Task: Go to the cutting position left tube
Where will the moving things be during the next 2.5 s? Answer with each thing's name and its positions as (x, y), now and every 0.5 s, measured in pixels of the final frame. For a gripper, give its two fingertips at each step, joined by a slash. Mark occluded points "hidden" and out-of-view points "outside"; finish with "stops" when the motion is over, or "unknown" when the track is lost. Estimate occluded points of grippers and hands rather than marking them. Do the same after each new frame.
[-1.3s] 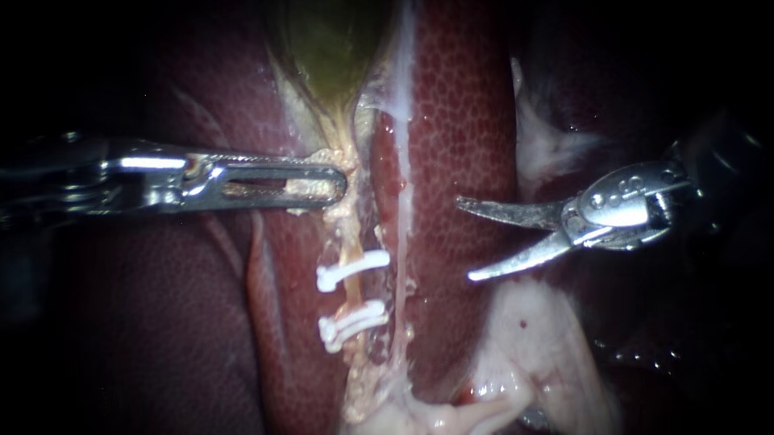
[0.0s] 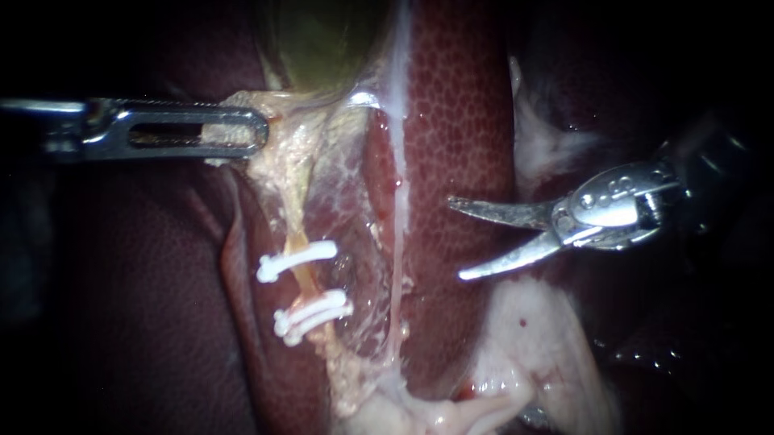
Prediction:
right gripper: (449, 201)/(460, 275) (366, 237)/(365, 301) (317, 260)/(311, 317) (297, 267)/(289, 322) (277, 274)/(268, 328) (256, 282)/(247, 334)

